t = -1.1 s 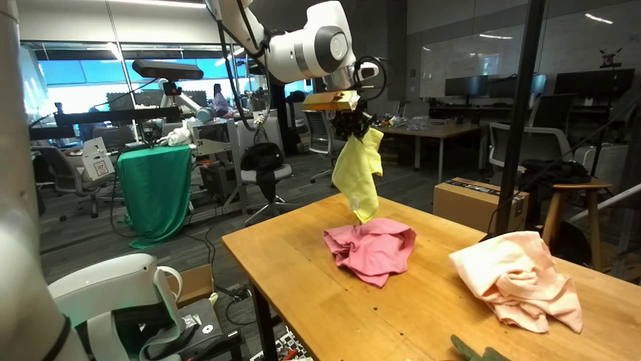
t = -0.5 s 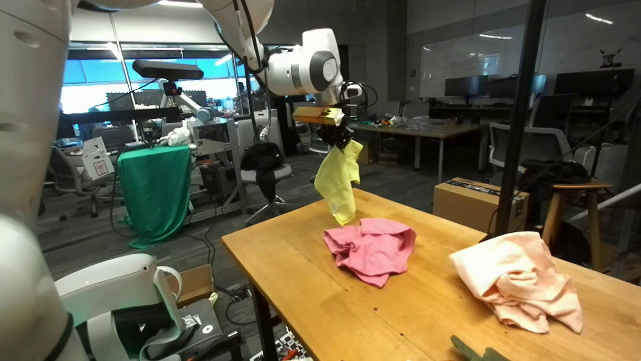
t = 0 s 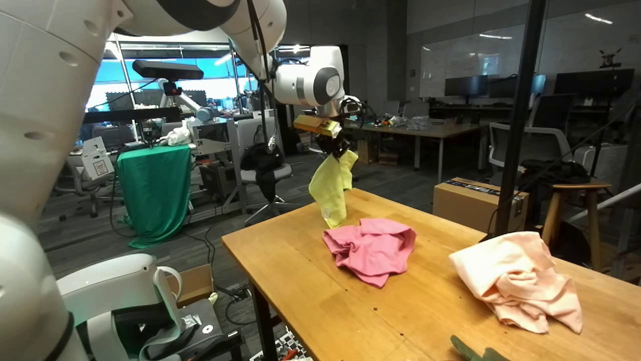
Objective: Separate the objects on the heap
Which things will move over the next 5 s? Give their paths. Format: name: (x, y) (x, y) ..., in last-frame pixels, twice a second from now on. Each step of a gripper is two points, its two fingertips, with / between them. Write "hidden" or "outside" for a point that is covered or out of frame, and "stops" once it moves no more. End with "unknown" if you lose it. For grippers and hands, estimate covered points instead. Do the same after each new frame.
yellow cloth: (332, 186) (333, 187) (335, 188) (339, 185) (346, 197) (351, 206) stops
gripper: (337, 164)/(335, 163) (340, 167)/(338, 166) (343, 167)/(341, 166) (347, 166)/(345, 164) (348, 179)/(343, 173) (350, 186)/(335, 176) (365, 173)/(345, 169) (384, 142)/(360, 146) (391, 140)/(364, 145) (421, 161)/(388, 157) (427, 198)/(388, 184)

